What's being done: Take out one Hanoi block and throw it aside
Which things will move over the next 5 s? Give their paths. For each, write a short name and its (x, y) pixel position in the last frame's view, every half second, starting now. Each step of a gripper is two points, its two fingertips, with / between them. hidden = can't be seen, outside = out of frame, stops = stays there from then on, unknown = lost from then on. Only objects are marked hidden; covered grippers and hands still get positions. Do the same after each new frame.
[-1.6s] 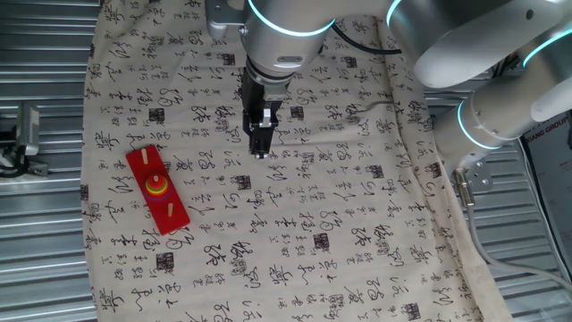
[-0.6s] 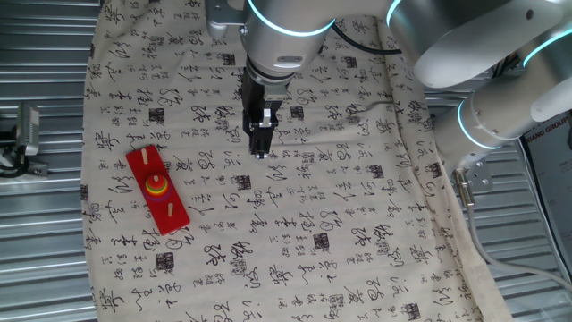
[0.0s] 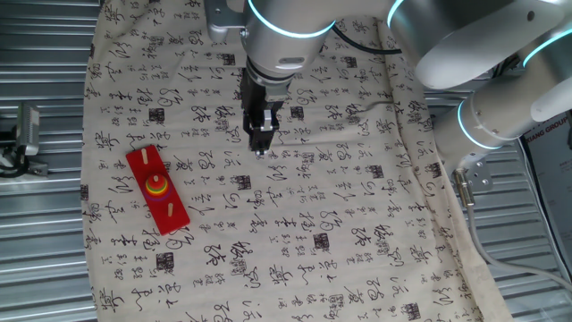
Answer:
gripper: (255, 150)/(246, 103) (252, 138)/(247, 120) (249, 129)/(249, 129) (248, 131)/(248, 131) (237, 134)/(237, 134) (233, 136)/(233, 136) (228, 142)/(228, 142) (220, 147)/(220, 147) (214, 151)/(214, 151) (207, 156)/(207, 156) (201, 160)/(201, 160)

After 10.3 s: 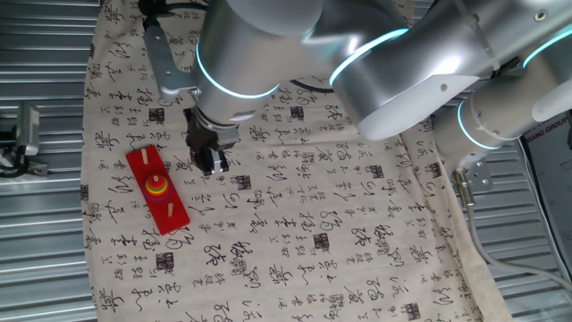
gripper: (196, 160)/(196, 160) (194, 160)/(194, 160) (185, 163)/(185, 163) (174, 166)/(174, 166) (165, 169)/(165, 169) (164, 170)/(164, 170) (165, 170)/(165, 170) (165, 172)/(164, 167) (166, 175)/(163, 165) (165, 176)/(162, 167) (160, 178)/(157, 169)

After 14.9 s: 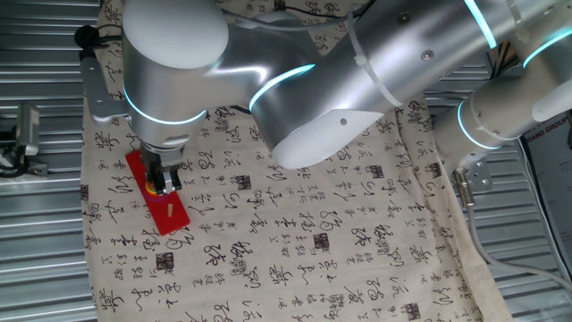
gripper: (159, 184)/(156, 175) (159, 184)/(156, 175) (159, 184)/(156, 174) (159, 184)/(156, 174) (158, 183)/(155, 173) (158, 182)/(155, 172) (157, 181)/(155, 172) (158, 180)/(155, 170) (158, 179)/(155, 169) (161, 178)/(159, 168) (170, 177)/(167, 167)

